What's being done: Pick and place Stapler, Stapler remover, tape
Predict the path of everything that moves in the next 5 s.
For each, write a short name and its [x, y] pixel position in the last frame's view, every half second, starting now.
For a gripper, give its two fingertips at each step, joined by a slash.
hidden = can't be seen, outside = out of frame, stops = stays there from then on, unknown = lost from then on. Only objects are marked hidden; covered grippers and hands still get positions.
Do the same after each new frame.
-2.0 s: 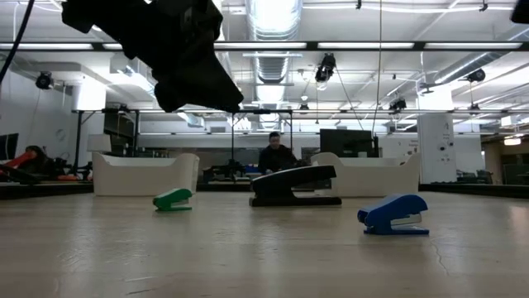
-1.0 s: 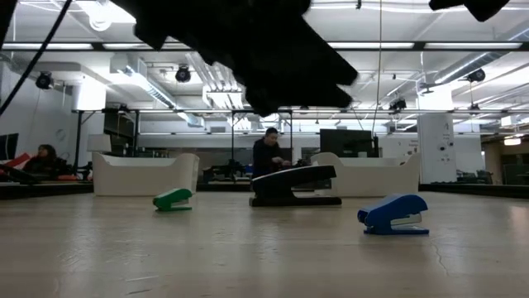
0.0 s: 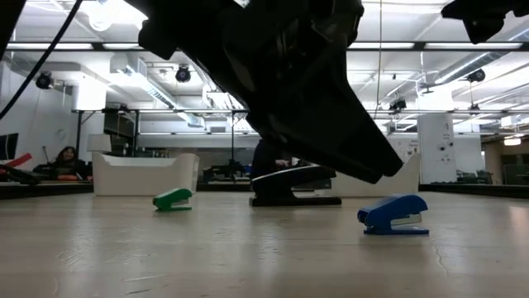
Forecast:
small blue stapler: [393, 215] [393, 215] [388, 214] [383, 212] [359, 200] [297, 171] [224, 139] [165, 113] hidden hidden hidden
robot's left gripper: [379, 158]/[396, 145] [396, 197]/[419, 196] [391, 206]/[405, 206] [387, 207]/[397, 207] [377, 208]/[385, 209] [293, 151]/[298, 153] [216, 108]/[220, 110] [157, 117]/[163, 118] [155, 146]/[158, 146] [178, 147]/[178, 147] [190, 87]/[190, 76]
robot's right gripper: [441, 13]/[440, 13] [452, 22]/[452, 22] [456, 30]/[456, 30] [466, 78]/[466, 78] stops

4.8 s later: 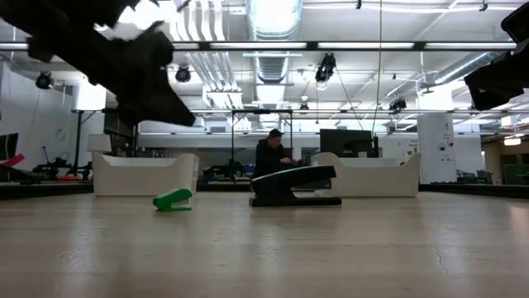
small green stapler: [173, 199] [173, 199] [173, 199] [173, 199] [173, 199] [173, 199] [173, 199] [181, 198] [193, 199] [193, 198] [196, 196]
robot's left gripper: [191, 121]/[193, 119] [187, 86]/[185, 66] [178, 147]/[179, 135] [169, 173]/[172, 169] [166, 203]/[171, 203] [172, 207]/[178, 208] [175, 205]/[178, 206] [186, 186]/[188, 187] [189, 184]/[189, 184] [197, 172]/[208, 166] [189, 199]/[206, 197]

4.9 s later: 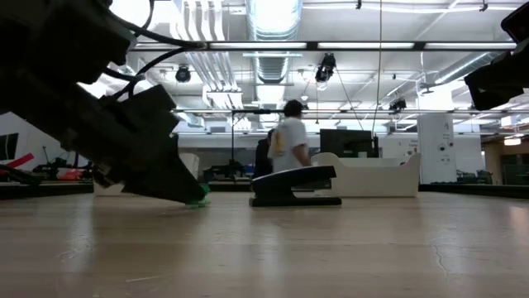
small green stapler: [195, 196] [197, 197] [200, 198] [195, 189] [180, 170] [167, 117] hidden hidden hidden hidden hidden
robot's left gripper: [188, 199]/[205, 196] [199, 196]/[217, 198] [203, 205]/[215, 207] [205, 205]/[209, 207] [188, 178]/[193, 179] [166, 118]/[171, 119] [150, 119]/[155, 121] [138, 164]/[144, 166] [135, 168]/[143, 170] [179, 139]/[188, 136] [225, 85]/[223, 76]

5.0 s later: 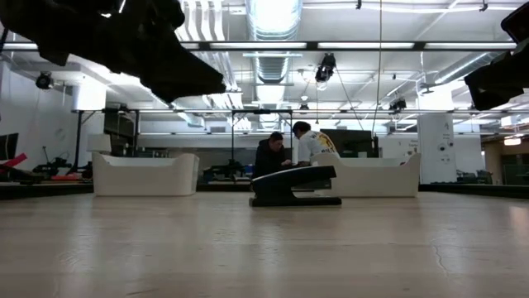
large black stapler: [293, 187] [293, 187] [293, 187] [293, 187] [293, 187] [286, 184] [265, 175] [219, 148] [164, 122] [135, 144] [132, 155]
robot's left gripper: [223, 86]/[221, 76] [246, 138]/[251, 136] [262, 164]/[272, 164] [264, 185]/[274, 187] [272, 185]/[279, 186] [271, 184]/[276, 186] [253, 175]/[259, 179] [209, 141]/[214, 146] [142, 109]/[149, 116] [112, 140]/[122, 144] [110, 152]/[121, 157]

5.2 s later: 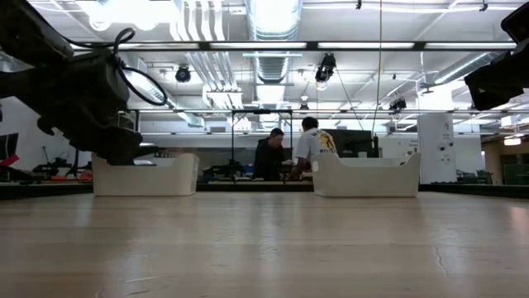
robot's left gripper: [111, 154]/[122, 159] [112, 158]/[123, 162] [113, 158]/[124, 162] [115, 153]/[130, 158] [158, 141]/[168, 142] [179, 101]/[178, 101] [141, 89]/[140, 87] [132, 75]/[131, 75] stops

